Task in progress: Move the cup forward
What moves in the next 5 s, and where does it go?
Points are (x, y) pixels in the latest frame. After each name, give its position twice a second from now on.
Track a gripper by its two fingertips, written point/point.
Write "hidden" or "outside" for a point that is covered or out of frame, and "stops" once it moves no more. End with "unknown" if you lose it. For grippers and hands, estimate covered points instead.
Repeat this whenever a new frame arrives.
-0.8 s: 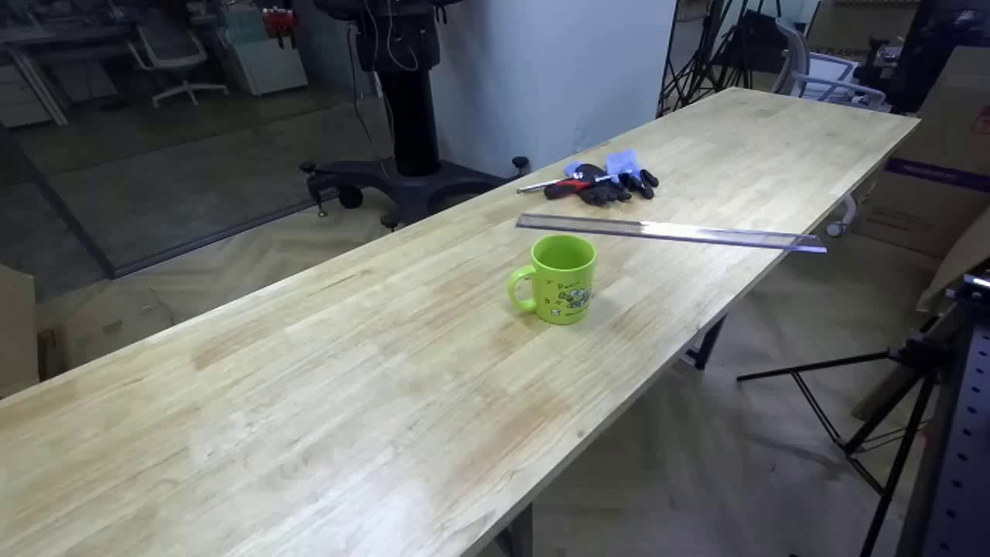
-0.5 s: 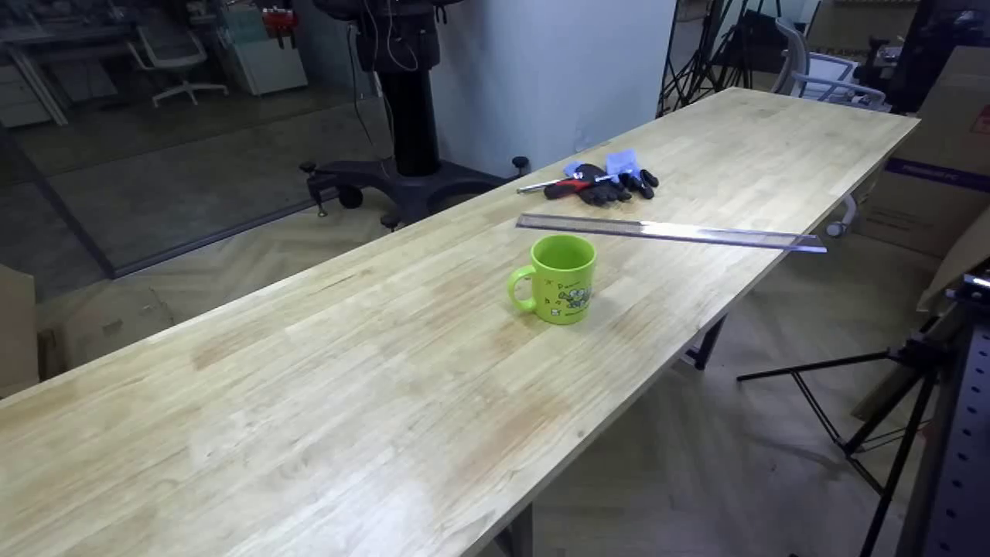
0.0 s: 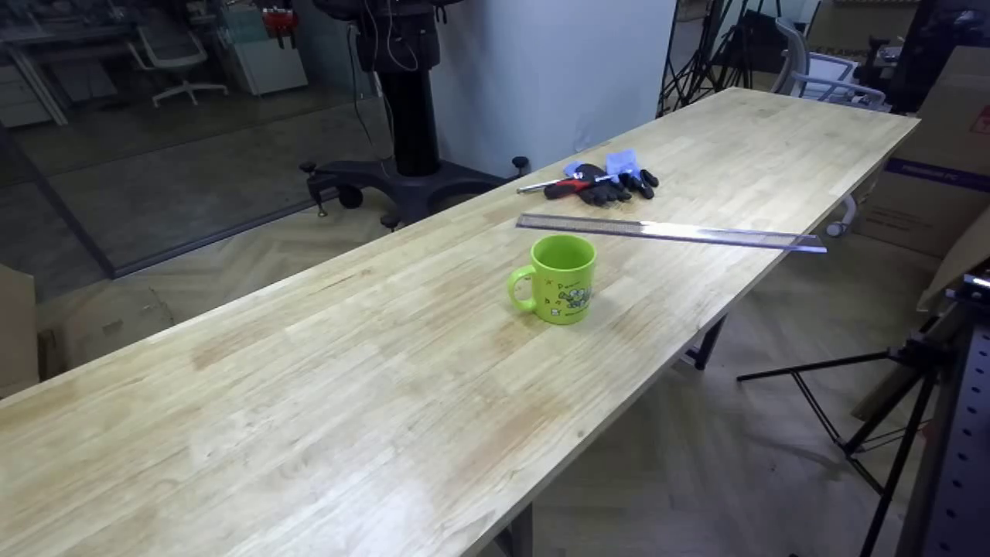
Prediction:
gripper: outside outside outside outside/(640, 19) (626, 131)/(557, 155) (607, 203)/(541, 228) (592, 199)/(529, 221) (593, 222)/(532, 235) (597, 243)/(534, 253) (596, 246)/(532, 252) (606, 237)/(541, 240)

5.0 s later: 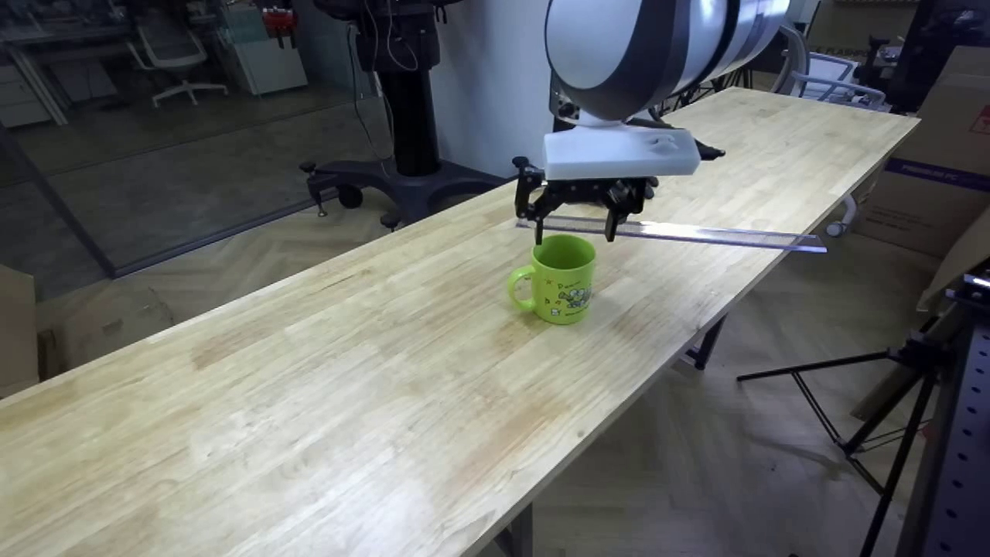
green mug: (558, 280) (558, 280) (558, 280) (558, 280) (559, 280) (560, 279) (551, 265) (517, 243) (499, 240) stops
gripper: (606, 237)/(541, 240) (642, 242)/(574, 242) (652, 256)/(585, 258) (636, 265)/(583, 270) (610, 270)/(590, 272) (597, 270)/(591, 271) (587, 251)/(580, 252) (549, 222)/(543, 223) (530, 232)/(525, 232) (525, 230)/(519, 231) (532, 222)/(499, 226)

